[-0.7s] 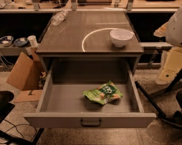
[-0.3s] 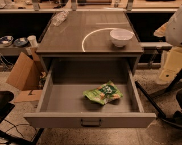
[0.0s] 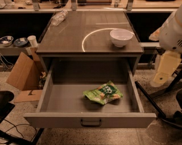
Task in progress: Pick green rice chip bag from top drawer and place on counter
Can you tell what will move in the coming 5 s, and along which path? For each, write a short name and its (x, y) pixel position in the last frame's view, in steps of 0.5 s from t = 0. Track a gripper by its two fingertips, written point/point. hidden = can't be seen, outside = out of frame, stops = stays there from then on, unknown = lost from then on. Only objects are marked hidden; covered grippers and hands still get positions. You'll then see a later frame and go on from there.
green rice chip bag: (103, 93) (103, 93) (103, 93) (103, 93) (103, 93) (103, 93) (103, 93) (101, 94) (97, 93) (95, 91) (99, 80)
robot gripper: (154, 85)/(150, 38) (137, 92)/(132, 51) (127, 94)/(121, 58) (122, 95)/(115, 61) (122, 95)/(115, 61) (117, 102)/(108, 70) (111, 109)/(102, 80) (103, 105)/(96, 86) (99, 99)/(93, 87) (97, 95)/(92, 85) (101, 83)/(96, 74)

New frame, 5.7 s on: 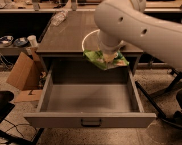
green rice chip bag: (106, 59) (104, 35) (98, 11) (95, 12) (85, 14) (81, 20) (77, 26) (74, 30) stops
robot gripper: (107, 62)/(102, 53) (105, 38)/(100, 30) (100, 13)/(96, 4) (97, 14)/(93, 5) (87, 16)/(83, 8) (83, 22)/(78, 14) (79, 27)/(74, 20) (77, 32)/(70, 24) (78, 33)/(70, 24) (81, 32)/(71, 21) (86, 28)/(74, 14)

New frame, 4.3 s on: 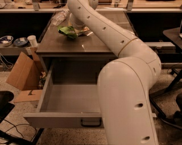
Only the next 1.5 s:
robot gripper: (79, 33)/(69, 24) (84, 29)/(73, 16) (89, 25)/(77, 8) (93, 23)/(80, 3)

